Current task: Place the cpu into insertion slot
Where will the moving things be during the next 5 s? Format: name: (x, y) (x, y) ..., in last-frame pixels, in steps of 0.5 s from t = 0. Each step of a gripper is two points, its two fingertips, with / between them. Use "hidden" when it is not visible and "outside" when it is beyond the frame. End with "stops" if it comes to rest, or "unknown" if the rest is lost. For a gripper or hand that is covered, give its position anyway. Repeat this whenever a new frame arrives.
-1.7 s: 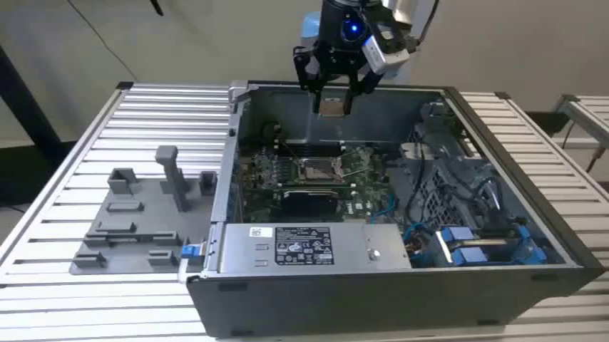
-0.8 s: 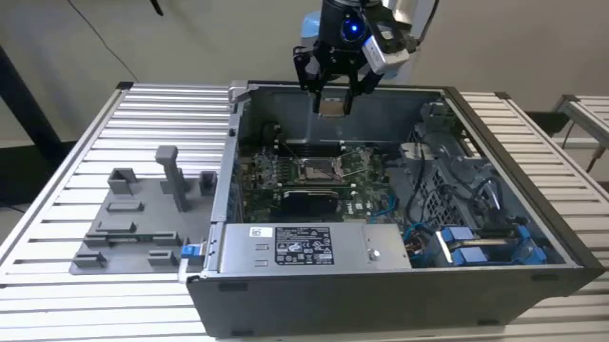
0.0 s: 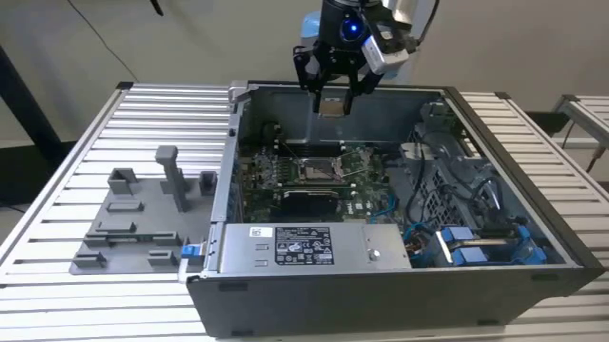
gripper: (345, 112)/(318, 111) (345, 113)/(318, 111) (344, 114)/(318, 111) (344, 116)/(318, 111) (345, 117)/(319, 112) (345, 118)/(319, 112) (345, 120)/(320, 113) (345, 122)/(320, 114) (345, 124)/(321, 115) stops

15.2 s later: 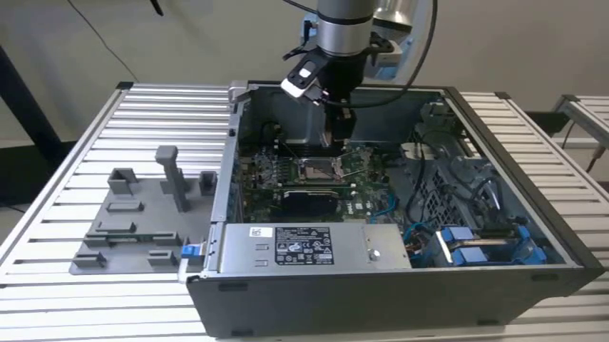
square metal CPU chip: (331, 139) (329, 139) (327, 141) (325, 143) (324, 145) (323, 148) (321, 151) (320, 154) (320, 156) stops
gripper: (337, 149)/(331, 133) (334, 149)/(329, 134) (331, 151)/(327, 136) (329, 153)/(325, 137) (328, 156)/(324, 140) (325, 159)/(322, 143) (323, 162)/(321, 146) (323, 165)/(321, 150) (322, 167)/(320, 151) (320, 169)/(318, 154) (319, 171)/(318, 156)

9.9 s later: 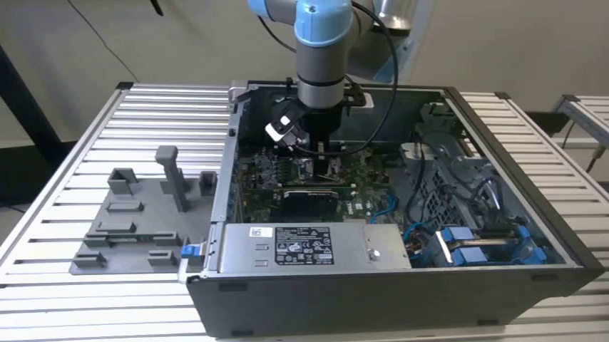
gripper: (319, 181)/(318, 166) (319, 182)/(318, 166) (319, 182)/(318, 166) (319, 181)/(317, 166) (319, 181)/(317, 166) (320, 181)/(317, 165) (320, 178)/(318, 159) (321, 169)/(318, 151) (323, 161)/(319, 142) (322, 157)/(320, 144) (325, 154)/(324, 149)

